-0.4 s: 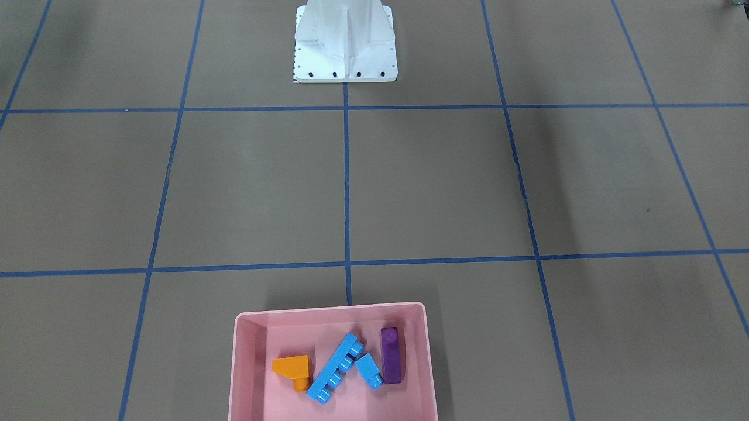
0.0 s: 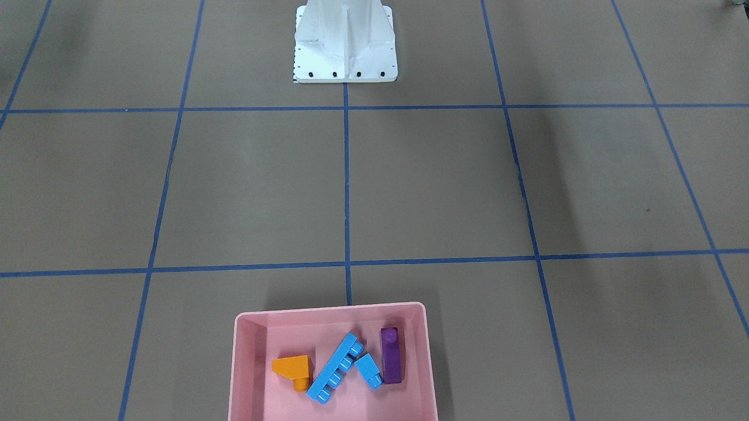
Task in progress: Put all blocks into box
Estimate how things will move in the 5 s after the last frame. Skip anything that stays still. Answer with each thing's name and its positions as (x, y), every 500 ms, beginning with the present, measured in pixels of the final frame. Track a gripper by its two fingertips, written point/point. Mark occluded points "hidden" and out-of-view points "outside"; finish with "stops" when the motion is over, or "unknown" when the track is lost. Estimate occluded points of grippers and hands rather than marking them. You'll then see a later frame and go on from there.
green block: hidden hidden hidden hidden hidden (212, 354) (238, 388) (262, 405) (283, 408) stops
robot's right gripper: outside outside outside outside (109, 268)/(86, 275) (213, 327)/(189, 334) (259, 378)/(236, 383) (264, 393)/(242, 394) (266, 402)/(209, 404) (198, 375)/(125, 380) (53, 308)/outside

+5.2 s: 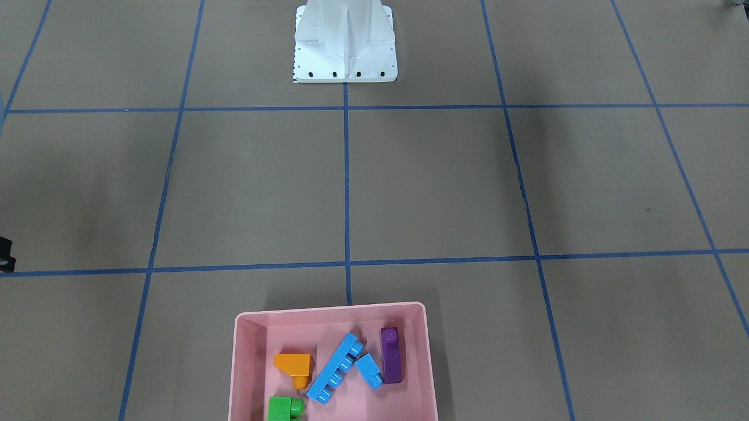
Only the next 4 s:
robot's right gripper: (11, 270)/outside outside outside outside outside outside outside stops

